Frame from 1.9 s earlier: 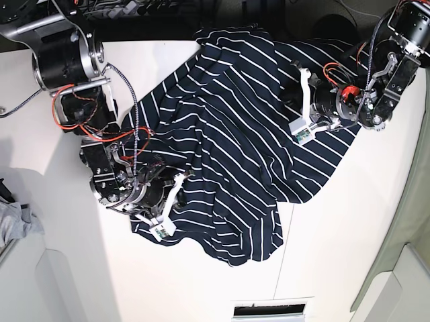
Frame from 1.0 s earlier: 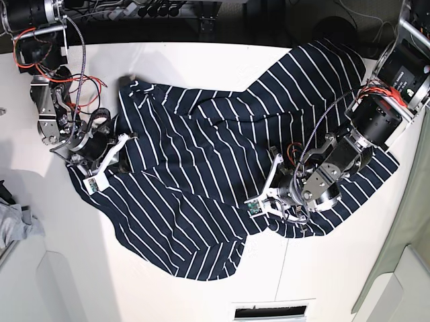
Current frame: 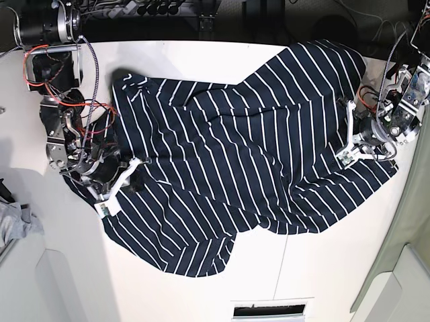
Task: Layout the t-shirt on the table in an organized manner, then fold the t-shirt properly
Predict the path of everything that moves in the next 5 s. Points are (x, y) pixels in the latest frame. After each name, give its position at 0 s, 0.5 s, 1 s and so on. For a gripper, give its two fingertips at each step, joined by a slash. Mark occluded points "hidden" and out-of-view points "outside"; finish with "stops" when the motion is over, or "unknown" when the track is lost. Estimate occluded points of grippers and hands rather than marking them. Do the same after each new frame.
navy striped t-shirt: (228, 158) (218, 154) (200, 153) (200, 153) (199, 154) (198, 156) (196, 157) (190, 176) (193, 176) stops
robot's left gripper: (340, 141)/(340, 140) (345, 171)/(345, 171) (325, 206)/(325, 205) (365, 156)/(359, 152) (373, 81)/(363, 78) (351, 112)/(344, 108) (306, 123)/(304, 122) (322, 165)/(320, 164) (334, 129)/(329, 124) (338, 110)/(327, 102) (338, 109)/(327, 101)
robot's right gripper: (143, 192)/(143, 192) (110, 180)/(110, 180) (86, 181)/(86, 181) (63, 191)/(63, 191) (66, 167)/(66, 167) (71, 163)/(71, 163) (104, 145)/(104, 145) (105, 172)/(105, 172) (64, 141)/(64, 141) (97, 115)/(84, 112) (111, 128)/(97, 124)

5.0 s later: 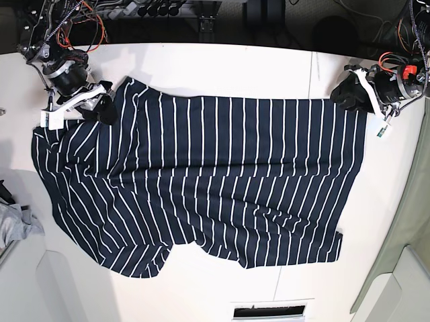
navy striped t-shirt: (195, 176) (195, 176) (195, 174) (195, 162) (195, 161) (195, 161) (191, 158) (187, 154) (187, 154) (186, 152) (185, 148)
robot's right gripper: (111, 128)/(97, 124) (123, 122)/(115, 120) (104, 118)/(103, 118) (104, 98)/(88, 94) (91, 152)/(72, 146) (95, 131)/(92, 130) (69, 120)/(67, 120) (71, 78)/(50, 74) (72, 107)/(53, 101) (77, 65)/(58, 60) (57, 93)/(37, 88)

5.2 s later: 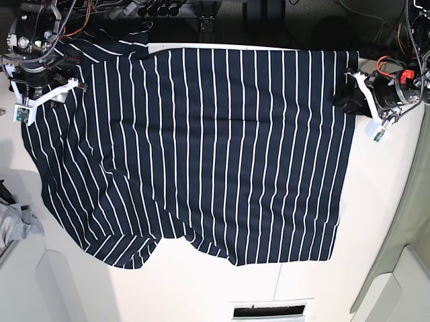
navy striped t-shirt: (185, 146) (185, 146) (181, 164) (184, 165) (187, 162) (187, 162) (187, 162) (187, 162) (187, 162) (187, 158) (187, 154)
robot's left gripper: (339, 114)/(329, 105) (328, 116)/(327, 116) (321, 163)/(320, 163) (329, 154)/(326, 152) (355, 117)/(347, 112) (339, 103)/(324, 90) (370, 123)/(354, 113) (360, 101)/(344, 97) (344, 94)/(343, 94) (349, 99)/(348, 99) (363, 87)/(362, 86)
robot's right gripper: (56, 112)/(37, 106) (47, 113)/(47, 113) (67, 160)/(67, 160) (66, 179)/(66, 179) (31, 112)/(22, 108) (43, 76)/(32, 71) (57, 76)/(47, 71) (64, 74)/(54, 69) (70, 69)/(70, 69) (67, 66)/(66, 66) (50, 49)/(50, 49)

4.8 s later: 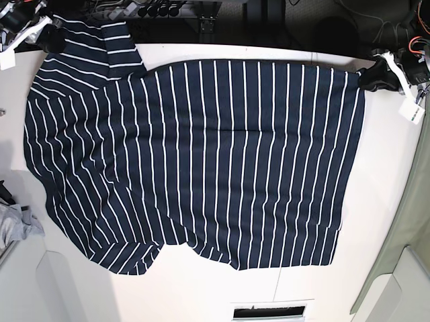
navy striped t-shirt: (187, 153) (187, 156) (192, 180) (194, 188) (194, 188) (193, 189) (193, 190) (195, 191) (190, 149) (190, 141) (191, 137)
robot's left gripper: (358, 86)/(357, 86) (371, 110)/(370, 110) (370, 150)/(369, 150) (366, 161)/(365, 161) (363, 148)/(353, 146) (349, 144)/(332, 142) (356, 157)/(339, 158) (342, 155)/(341, 155) (356, 107)/(355, 107) (361, 95)/(353, 91) (346, 118)/(336, 111)
robot's right gripper: (57, 52)/(56, 52) (35, 81)/(34, 81) (38, 155)/(37, 155) (47, 171)/(46, 171) (31, 135)/(18, 126) (39, 131)/(28, 120) (69, 150)/(58, 138) (72, 136)/(71, 135) (48, 87)/(46, 87) (52, 80)/(41, 76) outside

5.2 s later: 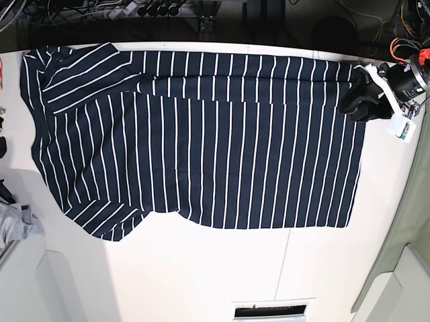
navy striped t-shirt: (191, 137) (191, 137) (191, 137) (191, 137) (191, 138) (190, 131) (187, 120) (186, 115) (186, 115) (186, 115) (187, 104)
robot's left gripper: (348, 120)/(335, 111) (373, 146)/(357, 136) (364, 207)/(348, 204) (355, 201)/(339, 204) (324, 201)/(323, 201) (341, 201)/(340, 201) (337, 155)/(336, 154) (327, 134)/(326, 133) (327, 128)/(326, 127) (329, 126)/(328, 125) (350, 139)/(350, 138)
robot's right gripper: (3, 159)/outside (32, 197)/(20, 190) (40, 175)/(28, 168) (60, 180)/(49, 173) (67, 180)/(67, 180) (46, 192)/(46, 192) (41, 145)/(41, 145) (30, 156)/(16, 150) (44, 200)/(28, 193) (86, 185)/(81, 184) (55, 182)/(54, 182)

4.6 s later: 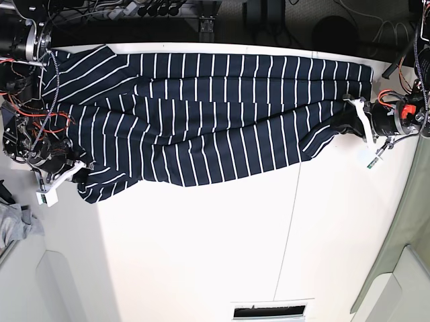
navy striped t-shirt: (186, 115) (187, 102) (188, 90) (185, 87) (185, 87) (186, 87) (188, 87) (189, 87) (209, 96) (182, 100) (167, 99)
robot's left gripper: (328, 128)/(327, 127) (356, 139)/(355, 138) (365, 115)/(365, 114) (367, 102)/(357, 92) (379, 106)/(367, 102) (375, 97)/(359, 95) (354, 92)/(338, 89) (327, 94)/(324, 94) (362, 131)/(359, 130) (257, 123)/(254, 121) (192, 132)/(170, 114)
robot's right gripper: (85, 185)/(84, 184) (48, 175)/(47, 174) (14, 126)/(13, 126) (28, 114)/(12, 112) (21, 123)/(21, 123) (73, 99)/(73, 99) (84, 105)/(84, 105) (85, 104)/(85, 104) (83, 125)/(83, 125) (80, 127)/(80, 127) (66, 129)/(47, 130)

